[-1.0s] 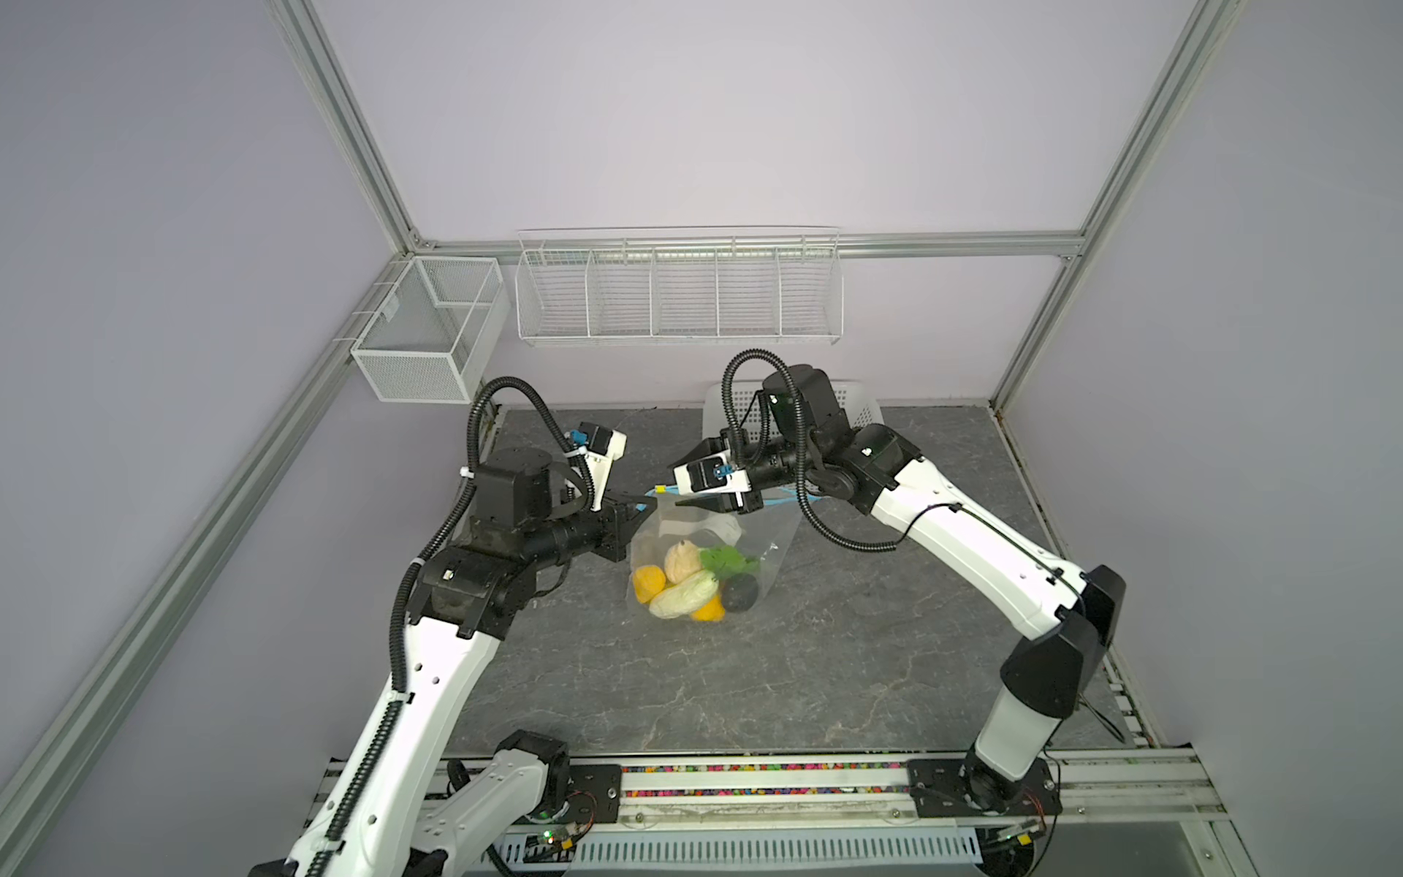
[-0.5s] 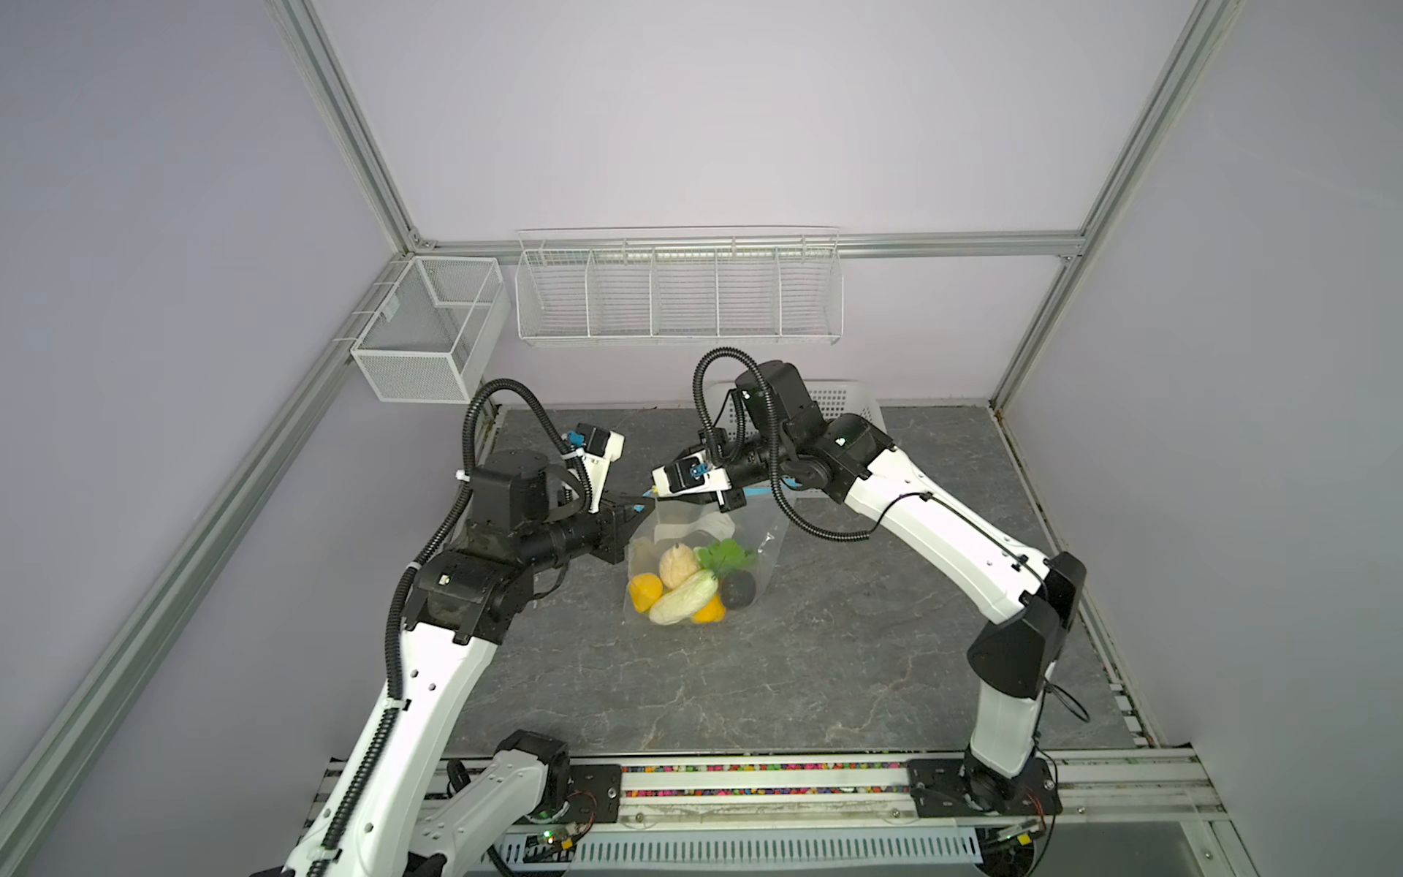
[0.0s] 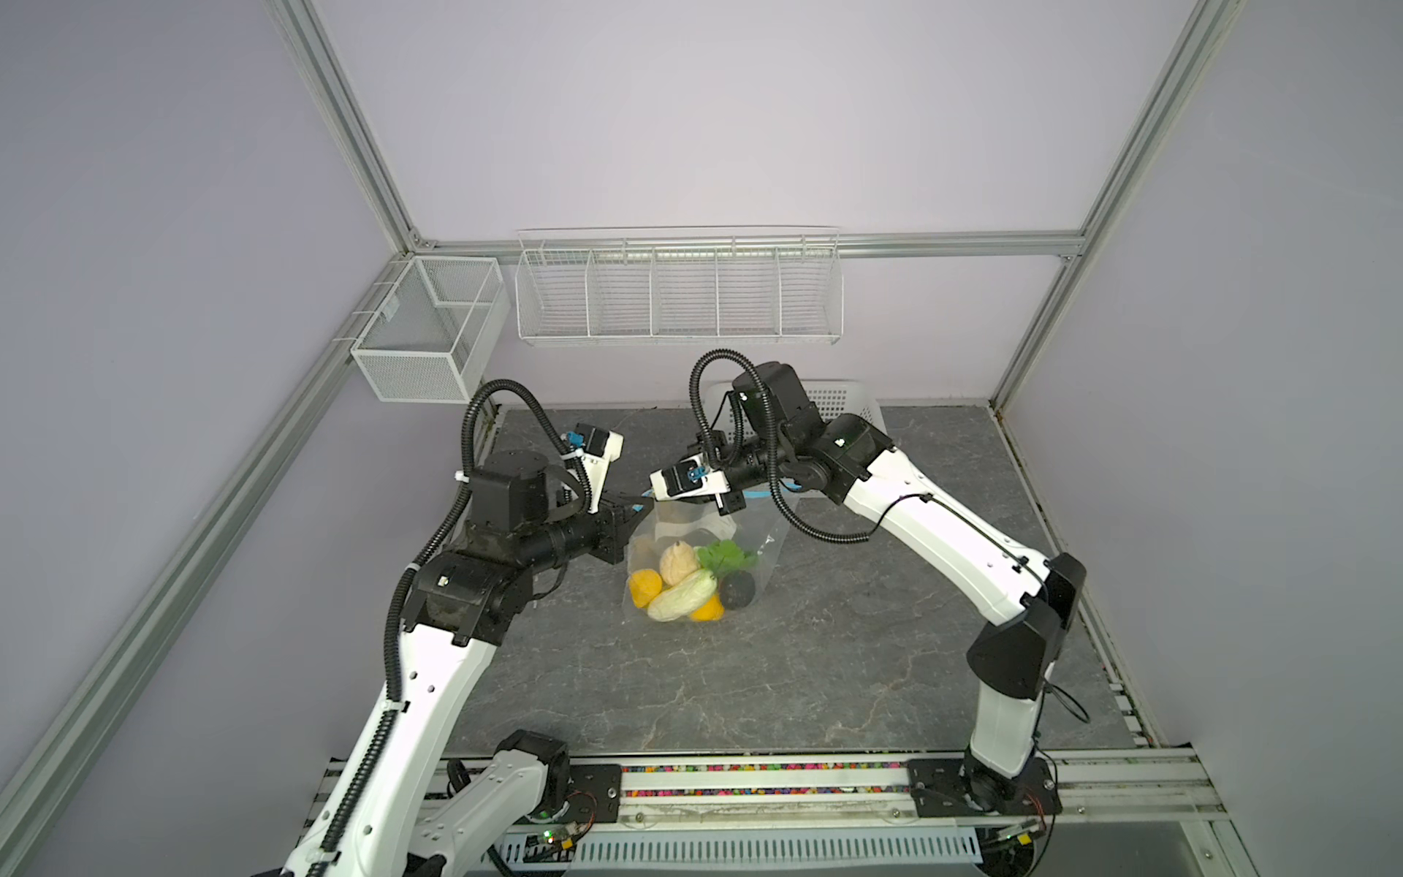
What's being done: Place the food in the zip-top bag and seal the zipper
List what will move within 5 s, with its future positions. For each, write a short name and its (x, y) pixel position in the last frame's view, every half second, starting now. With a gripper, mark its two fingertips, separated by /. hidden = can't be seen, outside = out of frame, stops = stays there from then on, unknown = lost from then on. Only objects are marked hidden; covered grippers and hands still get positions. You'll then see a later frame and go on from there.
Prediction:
clear zip-top bag of food: (699, 557) (697, 559) (695, 559) (686, 557) (677, 553) (668, 550) (662, 547) (657, 544) (653, 542) (636, 571) (630, 594)
robot's left gripper: (650, 502)/(650, 502) (646, 505)/(647, 506) (634, 504)/(635, 504) (609, 499)/(609, 499) (594, 498)/(594, 498) (583, 497)/(583, 497) (572, 497)/(572, 497) (570, 497)/(570, 497) (569, 495)/(569, 495) (546, 512)/(547, 512) (523, 548)/(523, 548)
robot's right gripper: (658, 500)/(654, 487) (654, 496)/(653, 490) (655, 499)/(653, 493) (661, 493)/(659, 487) (668, 489)/(667, 484) (701, 485)/(700, 480) (724, 479)/(723, 475) (734, 478)/(733, 473) (734, 478)/(733, 473) (728, 506)/(727, 500) (707, 530)/(707, 524)

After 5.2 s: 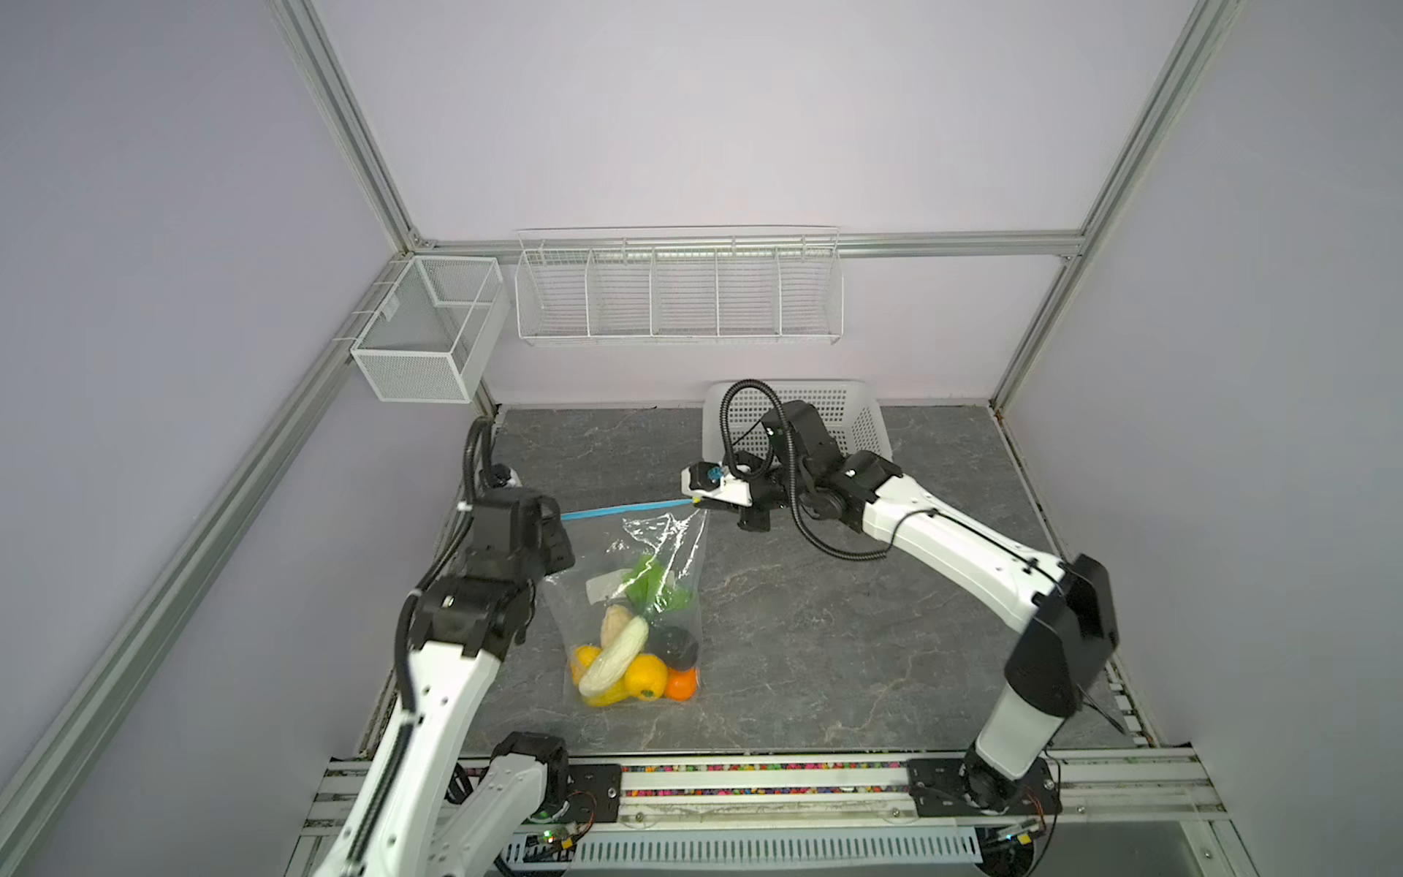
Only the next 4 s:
clear zip-top bag of food: (631, 601) (629, 566) stops
robot's left gripper: (540, 533)/(540, 532) (562, 494)/(562, 494) (542, 501)/(572, 492) (526, 472)/(576, 457) (511, 535)/(566, 516) (506, 533)/(561, 517) (530, 514)/(581, 505) stops
robot's right gripper: (698, 505)/(698, 500) (688, 473)/(689, 469) (701, 461)/(707, 439) (700, 452)/(706, 428) (790, 482)/(806, 461) (903, 523)/(932, 515) (920, 524)/(950, 522) (919, 520)/(957, 520) (916, 518)/(963, 519)

